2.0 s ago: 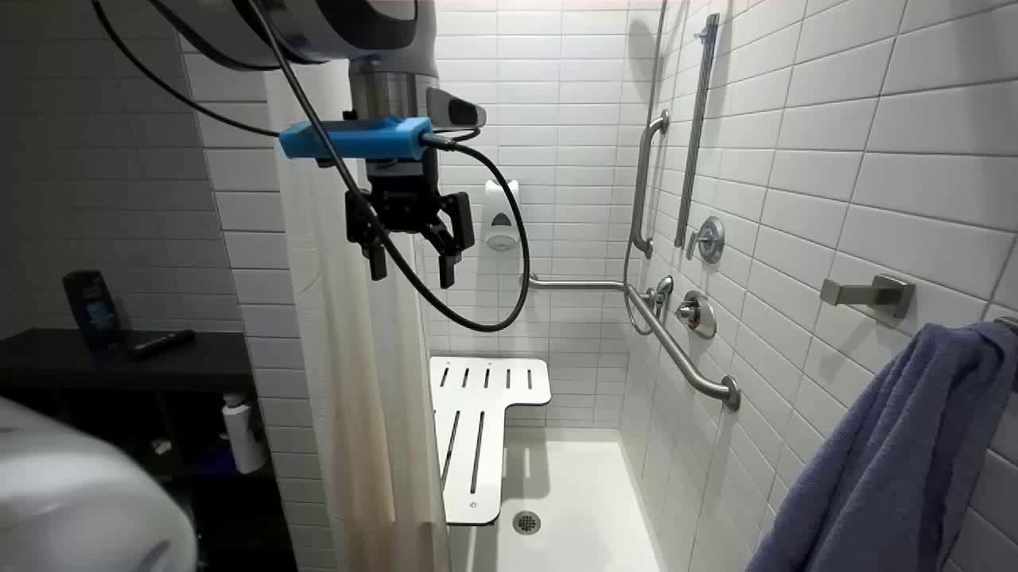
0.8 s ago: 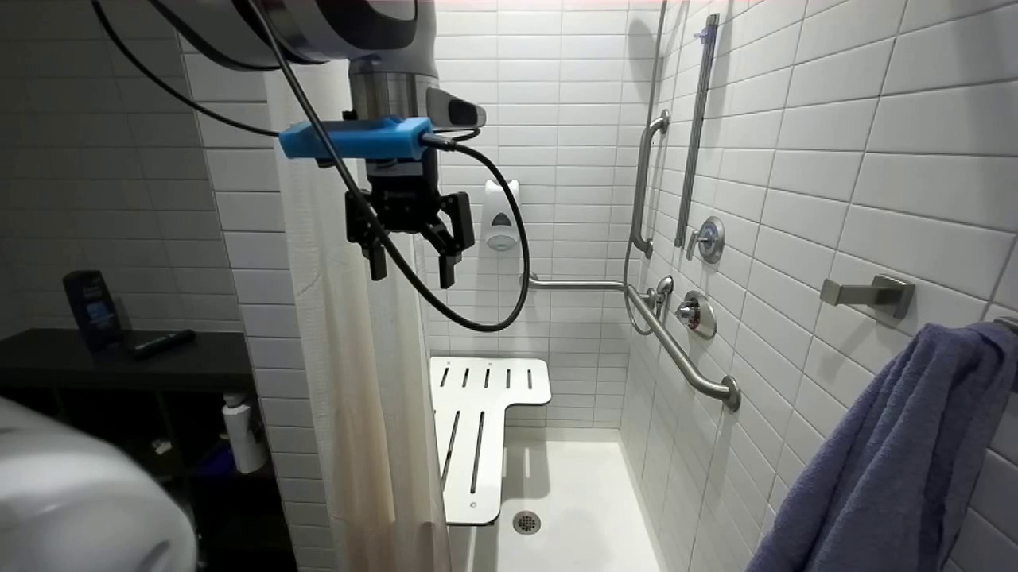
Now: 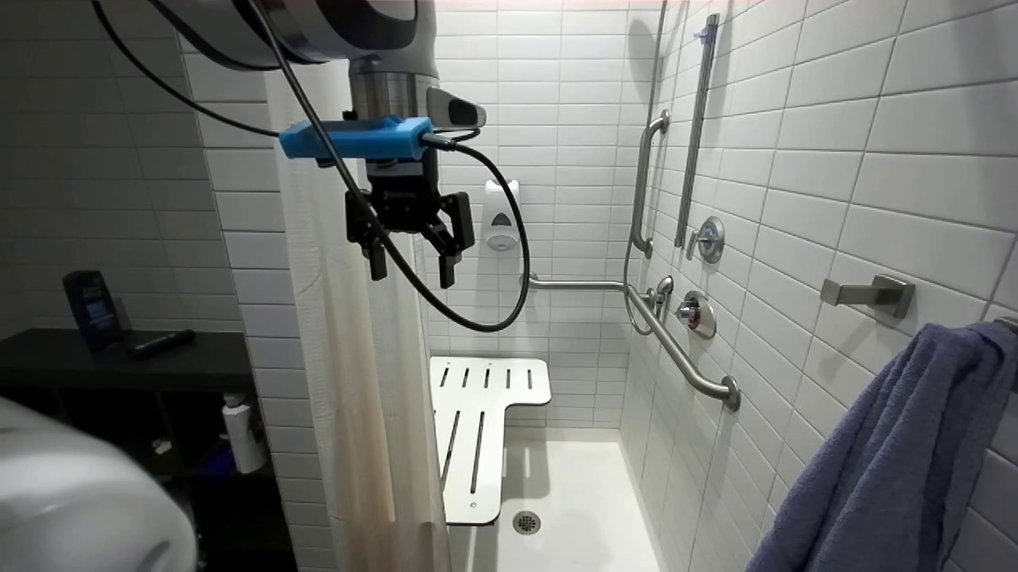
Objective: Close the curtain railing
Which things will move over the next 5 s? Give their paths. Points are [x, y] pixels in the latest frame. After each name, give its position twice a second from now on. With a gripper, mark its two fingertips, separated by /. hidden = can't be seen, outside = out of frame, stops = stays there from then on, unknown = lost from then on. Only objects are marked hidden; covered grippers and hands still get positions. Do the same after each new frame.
gripper: [446, 287]/[383, 281] [446, 288]/[383, 281] [446, 288]/[384, 281] [446, 288]/[384, 281] [446, 288]/[384, 281] [447, 280]/[384, 276] [440, 258]/[374, 261] [434, 251]/[365, 256] [434, 250]/[365, 257] stops

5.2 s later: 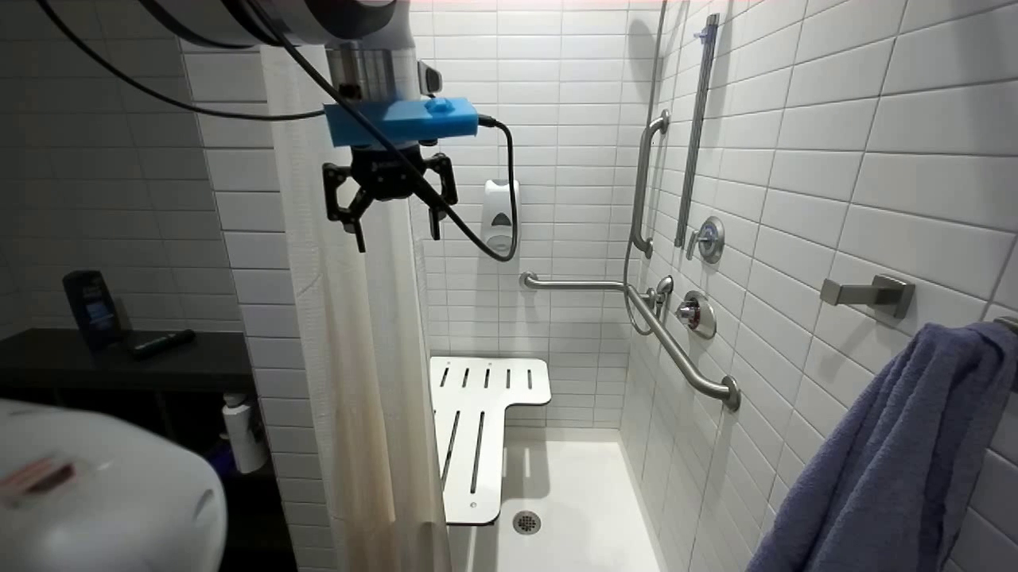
gripper: [433, 240]/[367, 251] [438, 234]/[374, 249] [438, 235]/[376, 251] [439, 234]/[376, 250] [443, 219]/[387, 241] [434, 215]/[390, 245] [426, 219]/[393, 252] [424, 221]/[396, 255] [423, 221]/[396, 256] [413, 230]/[395, 266] [425, 243]/[419, 277]

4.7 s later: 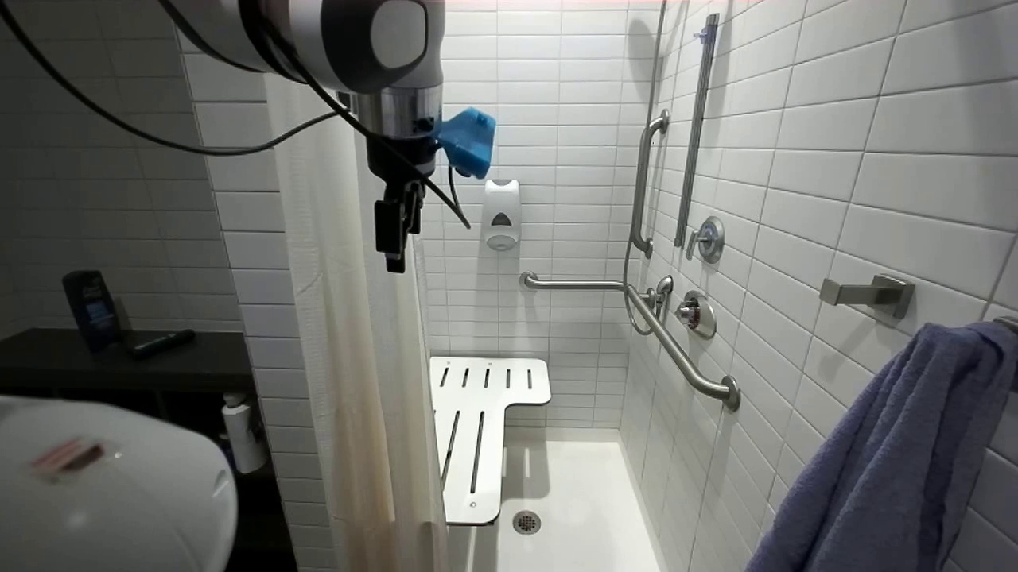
gripper: [412, 236]/[399, 271] [433, 244]/[427, 277] [452, 242]/[456, 271] [381, 120]/[388, 146] [375, 105]/[381, 130] [375, 106]/[382, 131] [371, 71]/[395, 90] [367, 66]/[404, 79] [356, 69]/[401, 75] stops

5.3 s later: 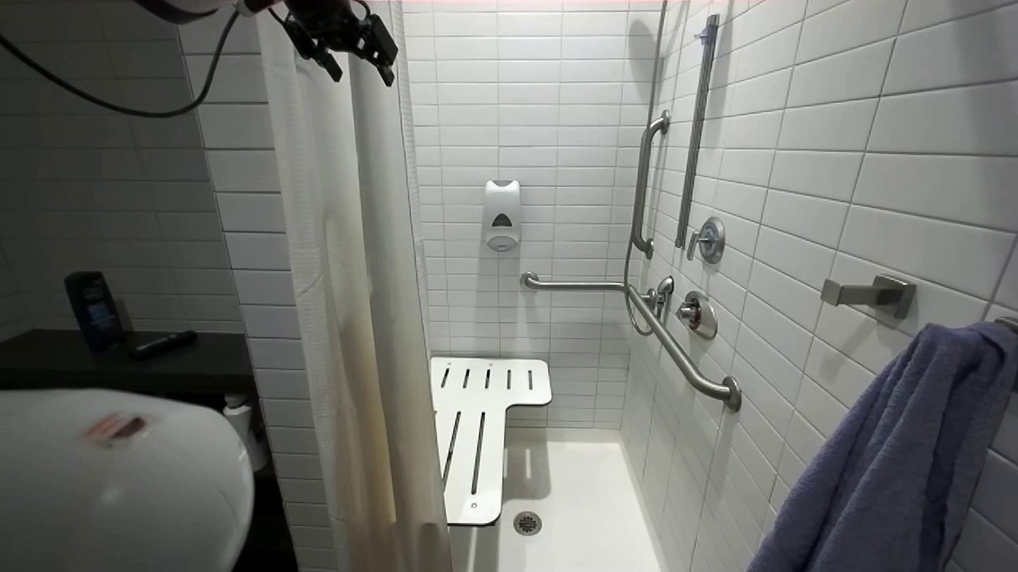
cream shower curtain: [358, 283] [358, 283] [358, 283] [358, 283] [358, 283] [358, 283] [358, 283] [359, 282] [363, 280] [377, 280] [401, 281]
gripper: [341, 78]/[389, 82] [345, 79]/[394, 74] [341, 77]/[391, 75] [338, 113]/[375, 114] [346, 113]/[377, 114] [346, 113]/[377, 114] [359, 117]/[370, 117] [364, 120]/[365, 120] [380, 117]/[381, 117] [426, 113]/[427, 113] [458, 109]/[459, 109]

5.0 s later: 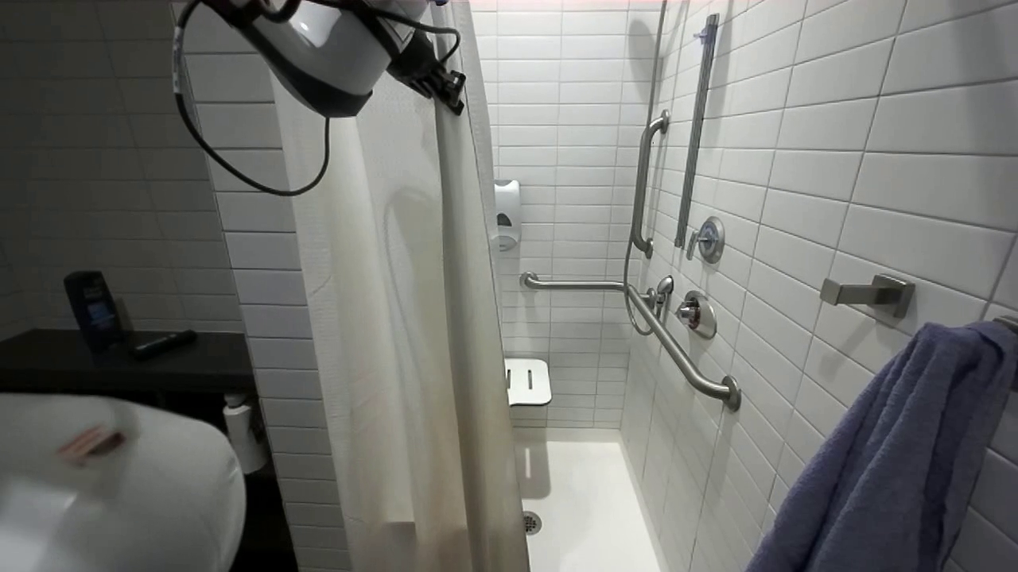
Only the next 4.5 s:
gripper: [458, 109]/[459, 109] [459, 110]/[460, 110] [474, 108]/[475, 109] [484, 106]/[484, 106] [466, 131]/[478, 141] [390, 138]/[424, 152] [364, 147]/[403, 158] stops

